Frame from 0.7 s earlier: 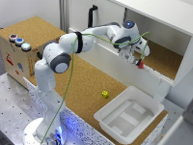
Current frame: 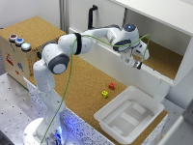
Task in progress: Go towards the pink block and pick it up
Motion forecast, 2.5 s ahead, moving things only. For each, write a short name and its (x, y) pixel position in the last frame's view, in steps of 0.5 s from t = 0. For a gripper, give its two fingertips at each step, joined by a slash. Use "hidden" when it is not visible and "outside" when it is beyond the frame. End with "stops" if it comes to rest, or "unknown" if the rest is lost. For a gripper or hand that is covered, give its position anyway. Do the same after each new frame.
gripper: (141, 59)/(132, 54) (128, 68)/(118, 63) (118, 79)/(107, 76) (115, 84)/(105, 81) (116, 85)/(106, 82) (117, 84)/(107, 81)

